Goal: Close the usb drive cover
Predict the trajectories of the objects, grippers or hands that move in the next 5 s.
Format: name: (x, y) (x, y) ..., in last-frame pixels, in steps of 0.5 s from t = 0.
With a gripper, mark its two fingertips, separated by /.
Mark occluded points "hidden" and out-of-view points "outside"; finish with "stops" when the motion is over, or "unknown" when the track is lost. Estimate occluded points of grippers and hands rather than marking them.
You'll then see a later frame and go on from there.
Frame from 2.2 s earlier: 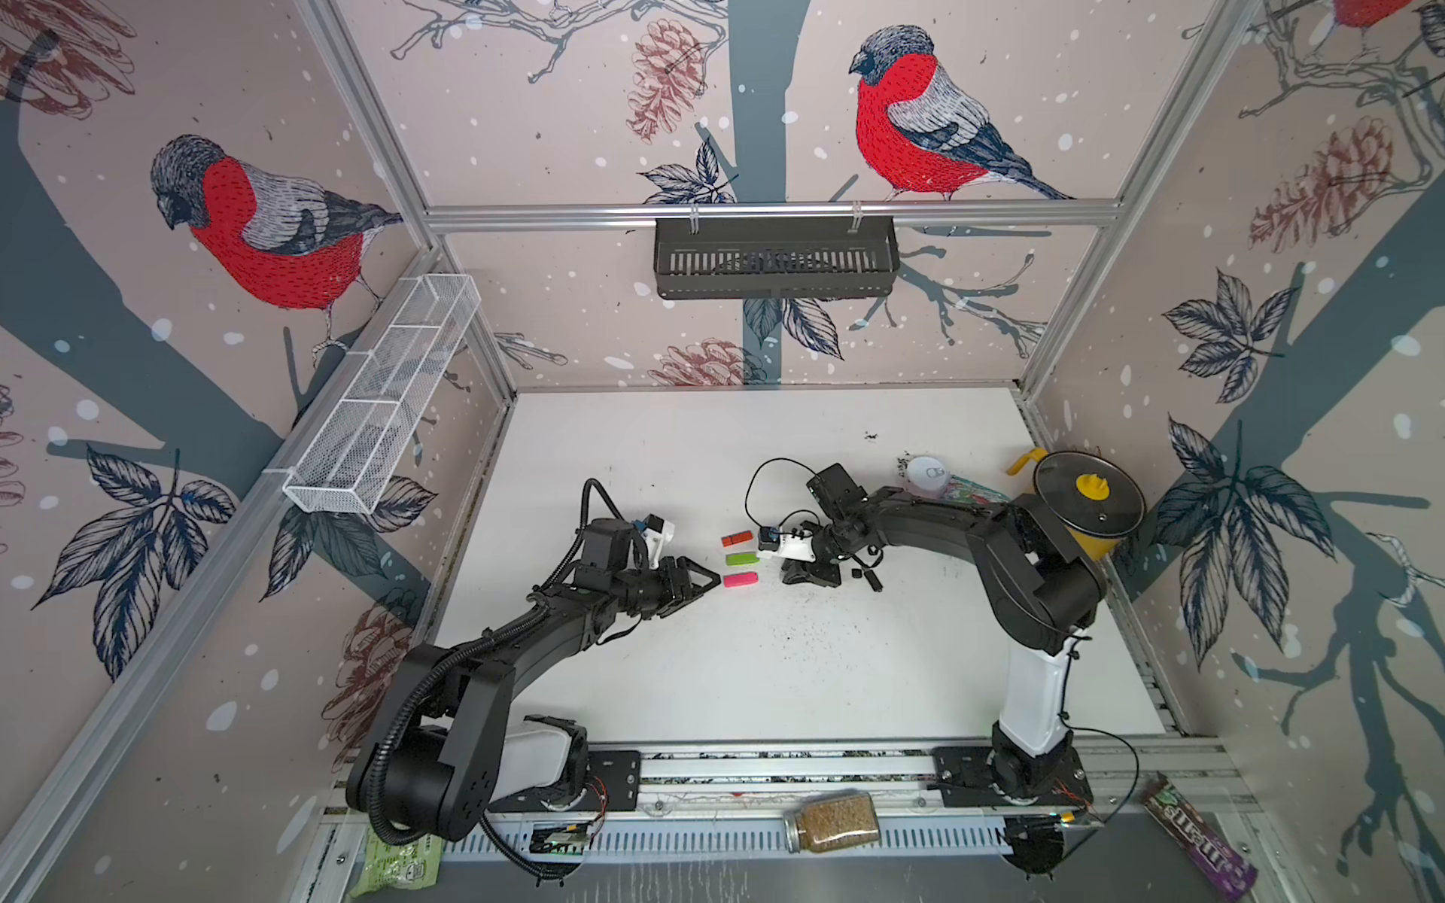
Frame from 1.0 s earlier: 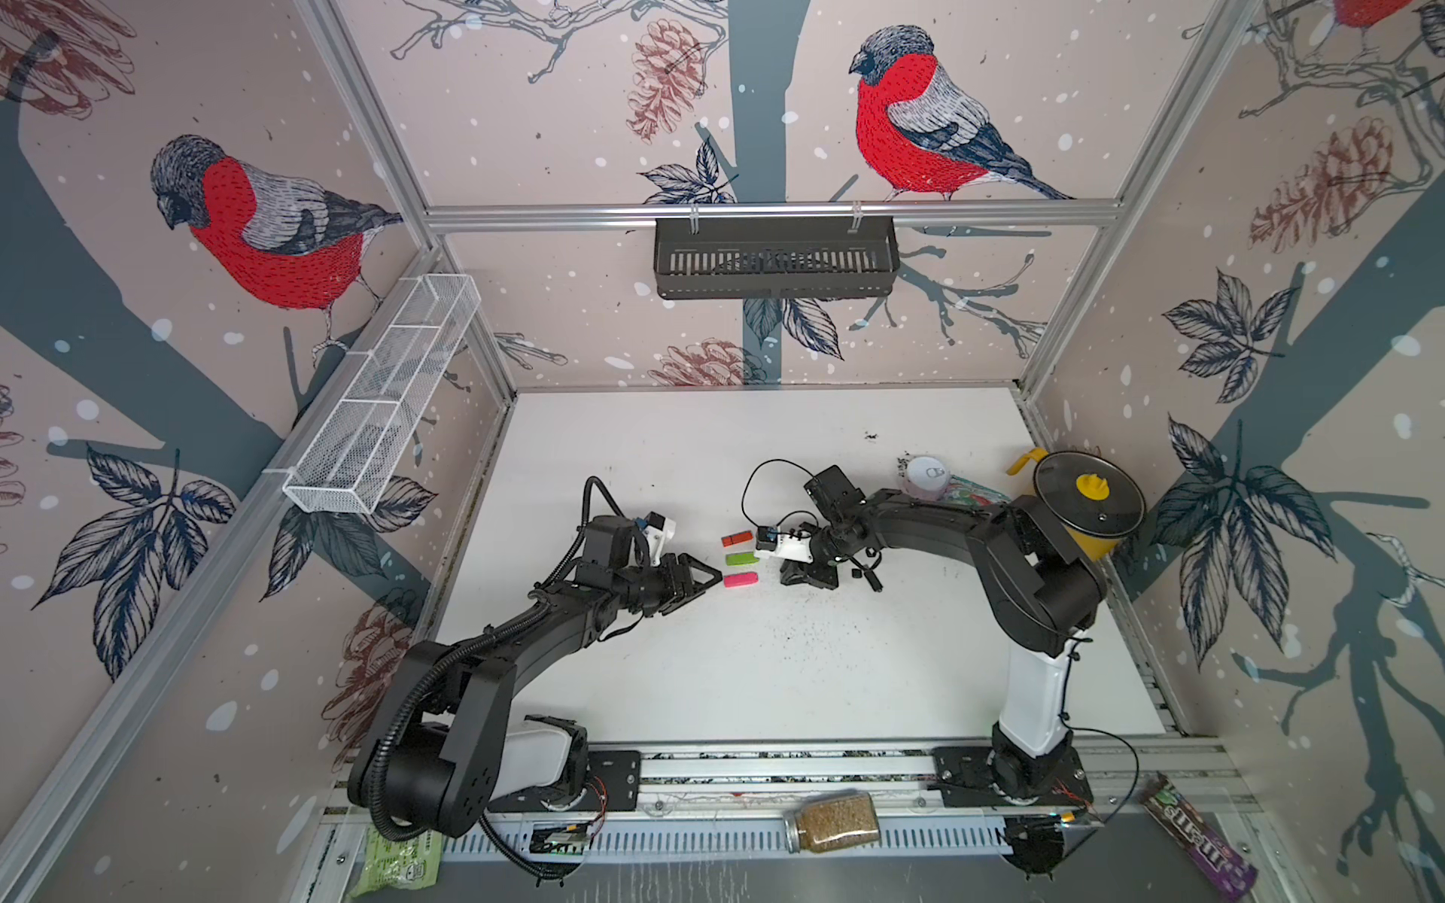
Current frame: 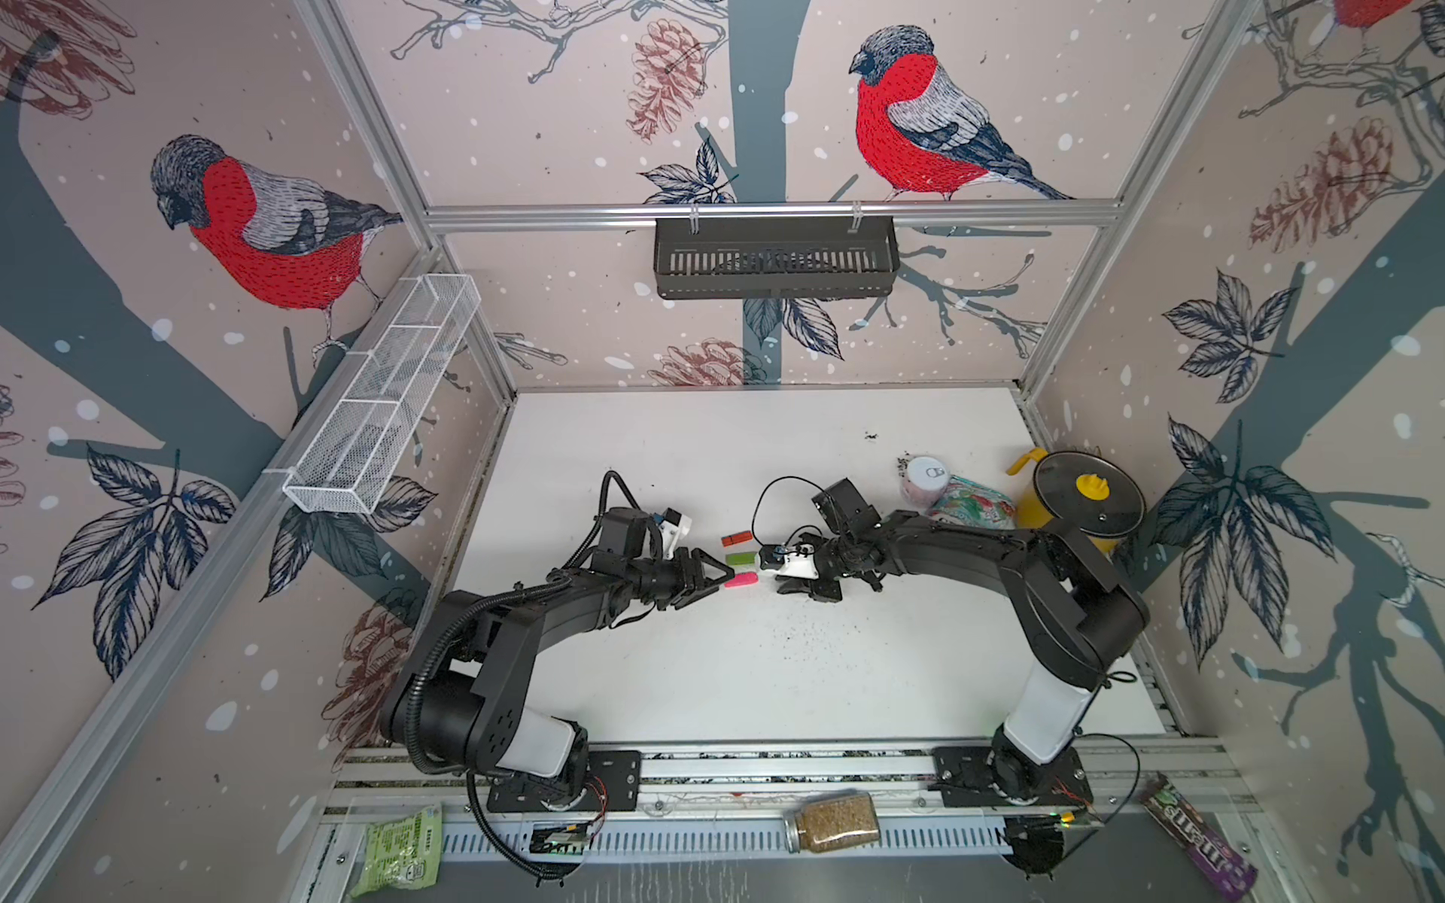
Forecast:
robot's left gripper: (719, 585)/(733, 574) (737, 589)/(748, 578) (750, 590)/(759, 580) stops

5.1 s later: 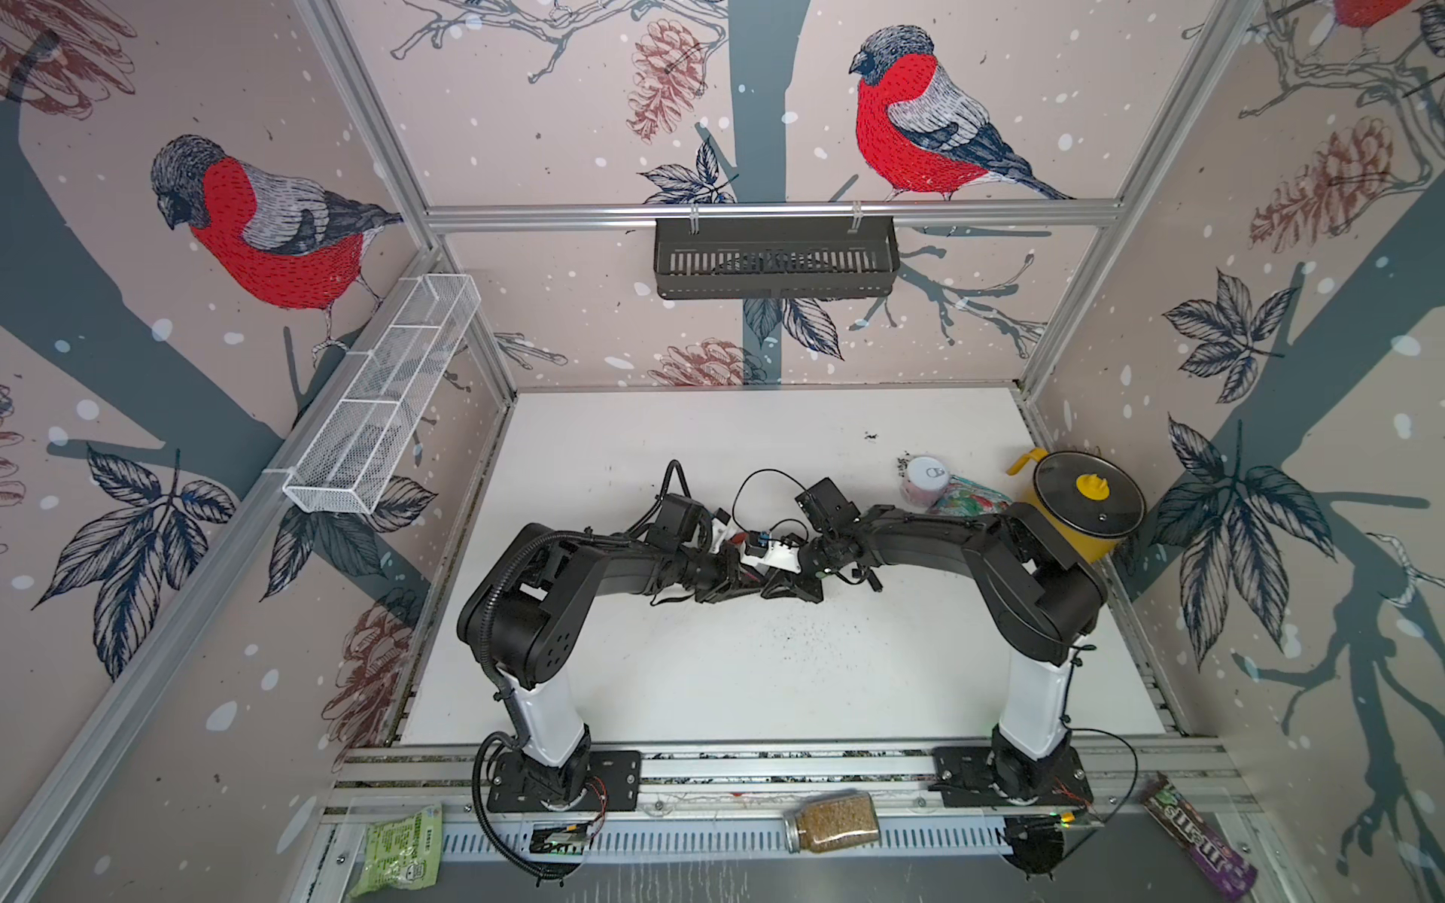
robot's left gripper: (761, 588)/(766, 585) (756, 590)/(763, 586) (747, 587)/(755, 582) (751, 589)/(759, 584) (751, 592)/(756, 588) (749, 582)/(756, 578) (732, 577)/(739, 572) stops
robot's right gripper: (763, 593)/(763, 586) (763, 588)/(763, 579) (761, 590)/(761, 581) (759, 590)/(759, 581) (761, 584)/(761, 575) (769, 593)/(768, 583) (772, 592)/(771, 577) (779, 578)/(779, 559) (789, 605)/(787, 586) (786, 595)/(786, 576) (794, 585)/(795, 567)

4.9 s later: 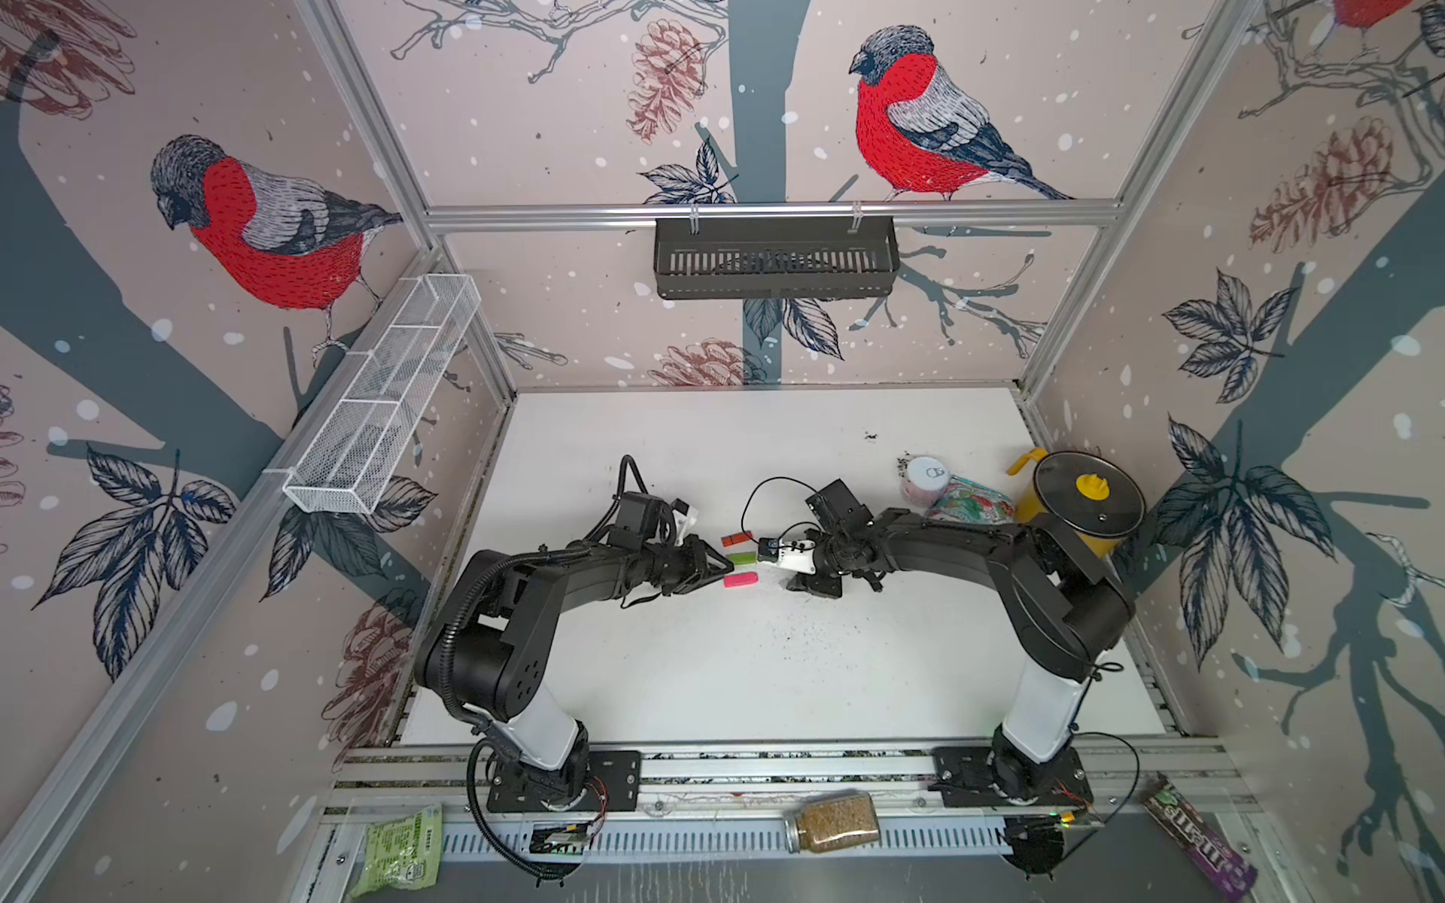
robot's left gripper: (725, 573)/(733, 567) (727, 570)/(735, 564) (729, 568)/(737, 562) (729, 570)/(737, 563) (729, 570)/(737, 564) (729, 570)/(737, 564) (744, 575)/(752, 569) (745, 574)/(753, 567) (745, 575)/(753, 569) (760, 583)/(768, 575) (767, 584)/(774, 576)

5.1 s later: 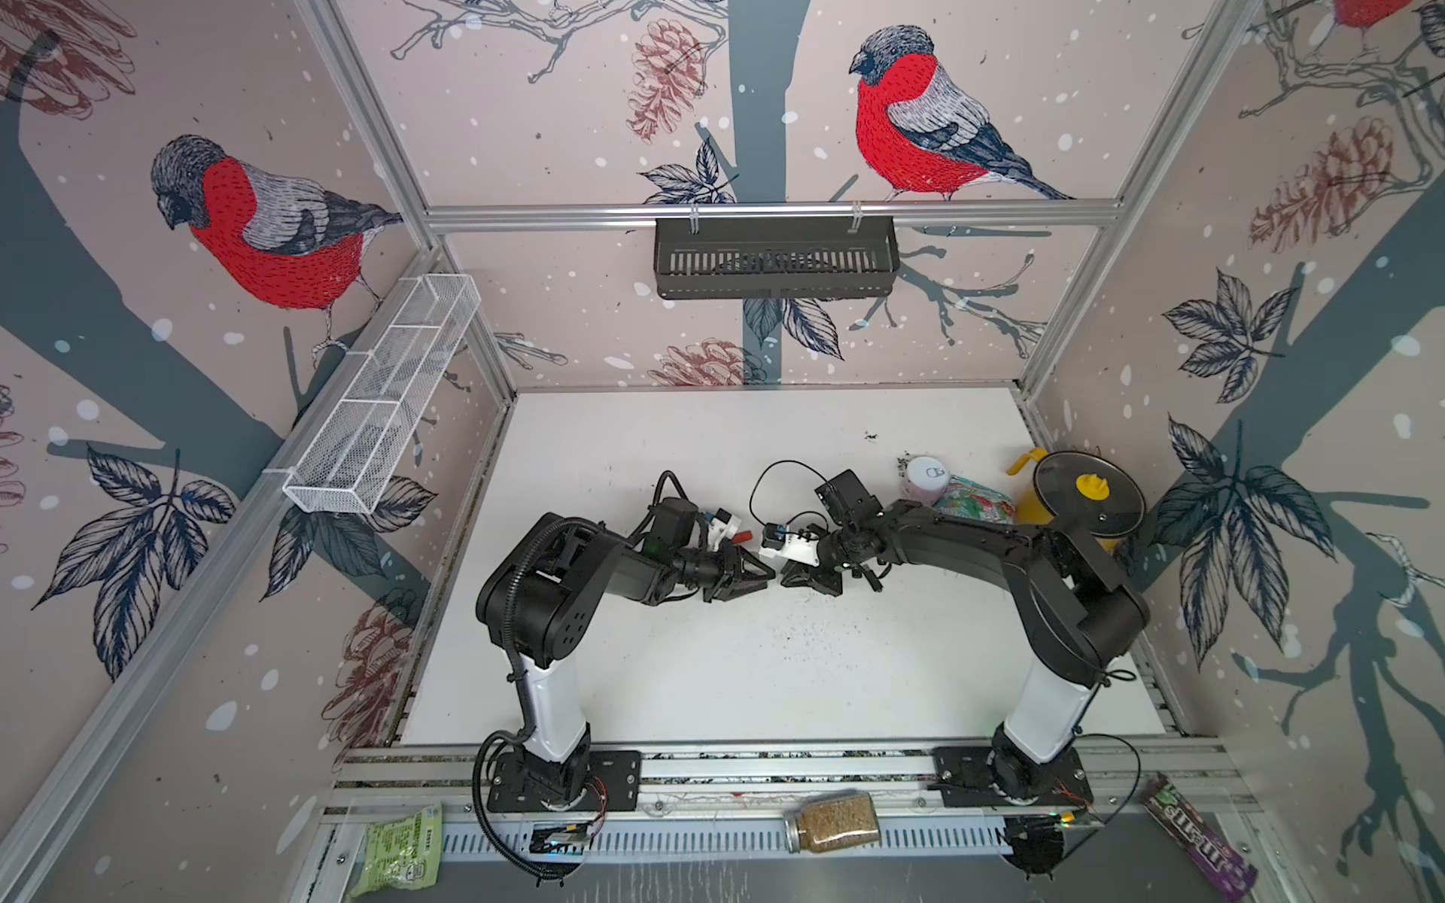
dark purple USB drive: (786, 580) (779, 576) (777, 574) (775, 569) (798, 554) (804, 557) (802, 555) (809, 565) stops
robot's right gripper: (784, 582)/(784, 575) (777, 577)/(778, 570) (775, 577)/(776, 570) (772, 570)/(773, 563) (794, 555)/(798, 537) (806, 562)/(811, 544) (803, 556)/(806, 548) (808, 570)/(812, 553) stops

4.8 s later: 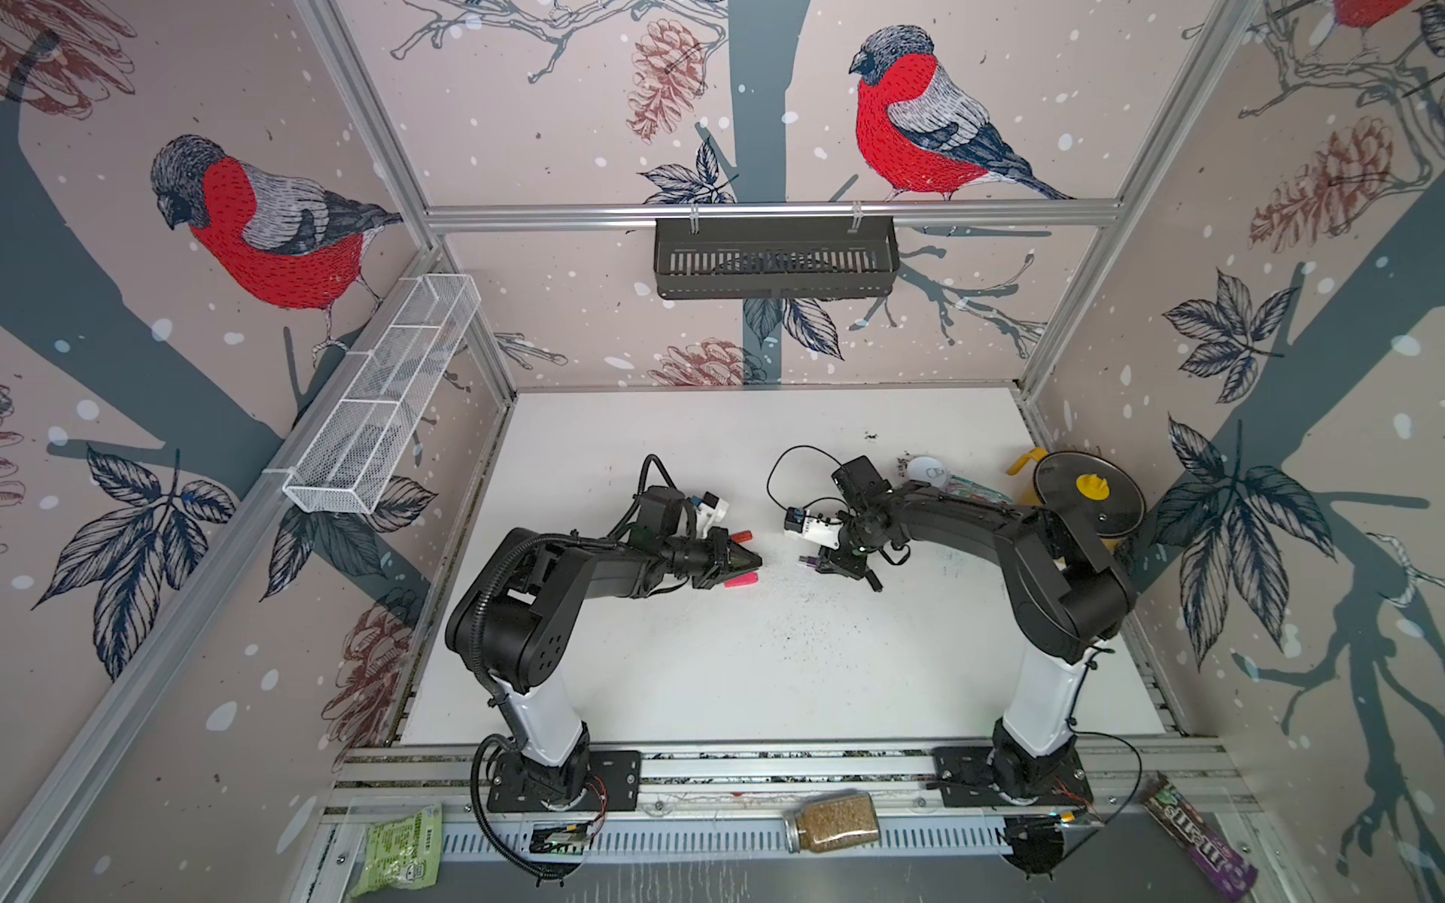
dark purple USB drive: (820, 567) (817, 565) (792, 573) (787, 568) (788, 569) (786, 571) (788, 571) (786, 569) stops
robot's right gripper: (820, 571)/(823, 558) (816, 568)/(817, 561) (794, 577)/(795, 570) (782, 568)/(783, 560) stops

